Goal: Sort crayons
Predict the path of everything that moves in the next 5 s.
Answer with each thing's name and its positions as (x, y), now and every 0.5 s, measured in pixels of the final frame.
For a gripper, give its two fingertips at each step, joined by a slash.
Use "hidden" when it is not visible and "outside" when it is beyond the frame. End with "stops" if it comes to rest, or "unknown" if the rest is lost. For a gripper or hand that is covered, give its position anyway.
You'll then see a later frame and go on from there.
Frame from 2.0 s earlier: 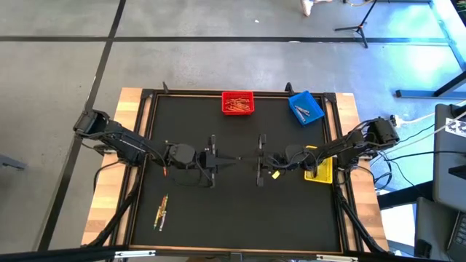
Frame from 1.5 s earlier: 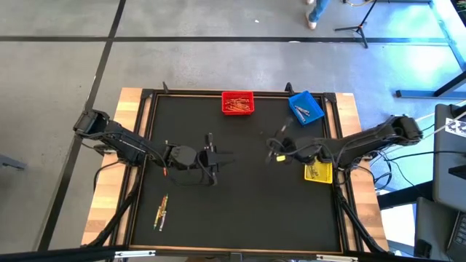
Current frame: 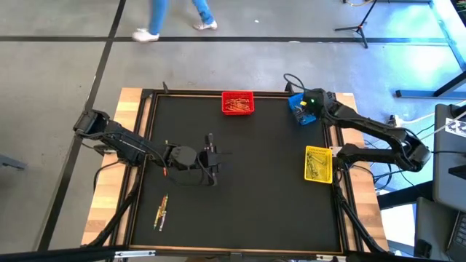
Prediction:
left gripper: (232, 153)/(234, 162) (230, 152)/(232, 162) (230, 152)/(232, 162) (230, 152)/(232, 162) (229, 150)/(231, 161) (229, 148)/(230, 159) (210, 150)/(212, 159) (192, 151)/(194, 160) (173, 153)/(176, 161) (170, 151)/(174, 158) (167, 151)/(173, 156)
right gripper: (299, 112)/(300, 110) (300, 111)/(302, 109) (300, 113)/(304, 107) (297, 113)/(302, 105) (276, 129)/(279, 121) (251, 148)/(252, 140) stops

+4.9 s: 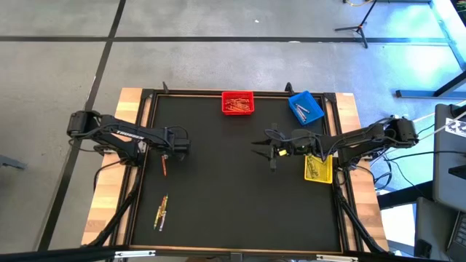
left gripper: (167, 151)/(173, 156) (167, 151)/(173, 156) (167, 151)/(174, 154) (167, 151)/(174, 153) (166, 151)/(174, 152) (166, 150)/(174, 152) (166, 149)/(171, 151) (173, 149)/(175, 150) (183, 148)/(185, 150) (181, 146)/(183, 148) (180, 143)/(181, 146)

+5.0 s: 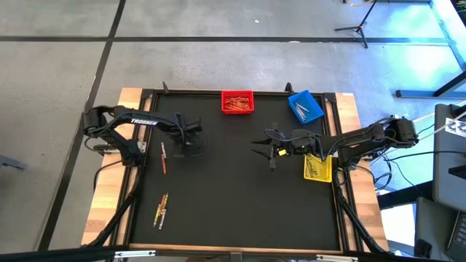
yellow crayon: hidden hidden (202, 148) (229, 143) (232, 149) (234, 154) (235, 152) hidden hidden hidden hidden
left gripper: (180, 143)/(181, 146) (181, 144)/(182, 146) (202, 146)/(202, 149) (230, 142)/(230, 144) (234, 148)/(234, 151) (235, 153)/(235, 156) (237, 151)/(237, 154) (235, 149)/(235, 155) stops
right gripper: (250, 150)/(250, 142) (250, 148)/(251, 141) (251, 147)/(253, 138) (250, 148)/(253, 137) (248, 151)/(249, 139) (234, 159)/(234, 146) (234, 155)/(233, 148) (251, 149)/(251, 144) (271, 144)/(271, 141) (294, 146)/(296, 144) (303, 155)/(305, 152)

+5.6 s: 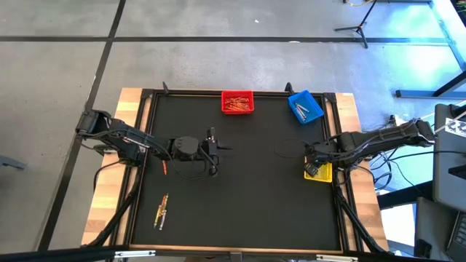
left gripper: (233, 148)/(234, 157) (216, 152)/(218, 161) (189, 154)/(192, 162) (168, 151)/(174, 157) (164, 151)/(171, 156) (163, 151)/(171, 155) (163, 152)/(171, 154) (164, 153)/(170, 154) (166, 153)/(170, 155) (169, 155)/(172, 156) (196, 156)/(198, 158)
right gripper: (312, 164)/(315, 162) (296, 159)/(300, 152) (278, 151)/(283, 142) (268, 150)/(273, 140) (264, 150)/(269, 140) stops

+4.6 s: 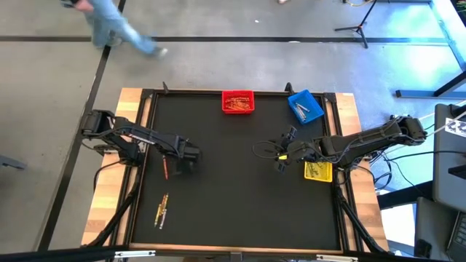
blue crayon: hidden hidden (232, 157) (238, 159) (242, 159) (255, 150) hidden hidden hidden hidden hidden
left gripper: (170, 155)/(173, 156) (202, 156)/(204, 159) (234, 156)/(234, 159) (241, 158)/(241, 161) (241, 158)/(241, 162) (236, 153)/(237, 161) (235, 151)/(237, 160) (236, 151)/(237, 160) (236, 151)/(237, 160) (230, 154)/(232, 163) (196, 161)/(200, 169)
right gripper: (264, 150)/(269, 140) (262, 150)/(267, 140) (248, 156)/(251, 144) (239, 164)/(239, 155) (241, 160)/(241, 157) (254, 151)/(255, 148) (272, 134)/(273, 131) (292, 115)/(294, 113) (299, 108)/(301, 106) (295, 111)/(300, 103) (259, 121)/(265, 112)

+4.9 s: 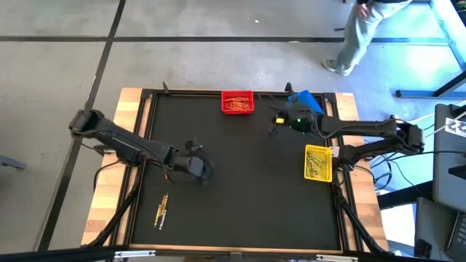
red crayon: (165, 169) (165, 169) hidden hidden hidden (209, 155) (217, 135) (226, 114) (232, 102) (235, 101) (237, 102)
left gripper: (203, 159)/(207, 167) (166, 170)/(174, 175) (165, 170)/(170, 173) (165, 169)/(168, 171) (175, 167)/(178, 169) (207, 154)/(209, 157) (217, 134)/(218, 137) (226, 113)/(228, 116) (231, 101)/(232, 104) (231, 98)/(233, 104) (224, 115)/(227, 123)
right gripper: (262, 116)/(268, 106) (248, 143)/(252, 133) (248, 143)/(252, 133) (248, 144)/(251, 133) (245, 145)/(249, 135) stops

